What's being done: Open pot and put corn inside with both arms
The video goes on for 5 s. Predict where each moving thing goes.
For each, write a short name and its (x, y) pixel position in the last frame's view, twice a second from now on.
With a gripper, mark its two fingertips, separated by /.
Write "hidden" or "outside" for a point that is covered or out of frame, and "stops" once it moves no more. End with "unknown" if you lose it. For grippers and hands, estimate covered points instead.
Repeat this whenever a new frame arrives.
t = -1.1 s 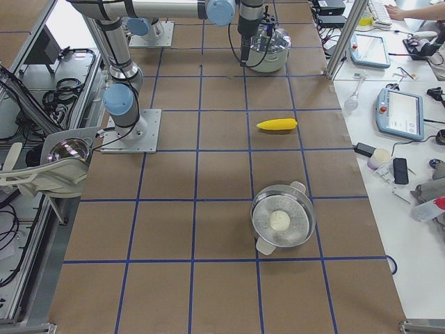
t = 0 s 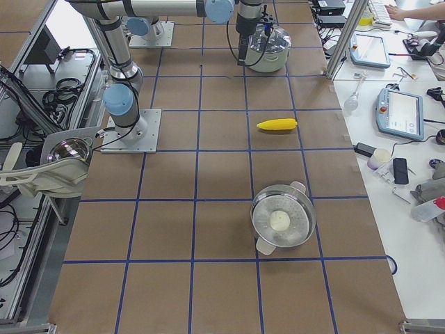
yellow corn cob: (277, 125) (277, 125) (277, 125) (277, 125) (277, 125) (277, 125) (277, 125) (277, 125) (278, 119) (282, 92) (286, 65)
robot's left gripper: outside outside outside outside (256, 0)/(259, 10) (267, 17)/(270, 27) (269, 25)/(271, 35) (269, 30)/(270, 35) (270, 25)/(272, 30) (269, 10)/(271, 15) outside
robot's right gripper: (241, 51)/(240, 65) (241, 53)/(240, 66) (241, 53)/(240, 67) (242, 53)/(241, 66) (246, 59)/(246, 73) (262, 84)/(262, 99) (273, 107)/(273, 121) (277, 116)/(277, 131) (277, 120)/(278, 132) (286, 115)/(287, 121) (287, 68)/(287, 74)

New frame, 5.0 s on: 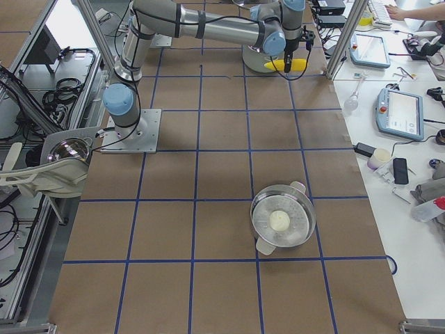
yellow corn cob: (286, 65) (276, 43) (269, 30) (268, 35) (266, 43) (266, 49) stops
robot's left gripper: outside outside outside outside outside (251, 10)/(251, 13) (250, 14)/(250, 18) (251, 8)/(251, 16) outside outside outside
robot's right gripper: (287, 68)/(287, 74) (276, 41)/(276, 42) (269, 39)/(269, 40) (268, 42)/(268, 43) (269, 31)/(269, 41) (268, 27)/(270, 39) (267, 32)/(268, 45) (257, 45)/(257, 58) (241, 51)/(241, 65) (233, 50)/(233, 64) (233, 50)/(232, 64)

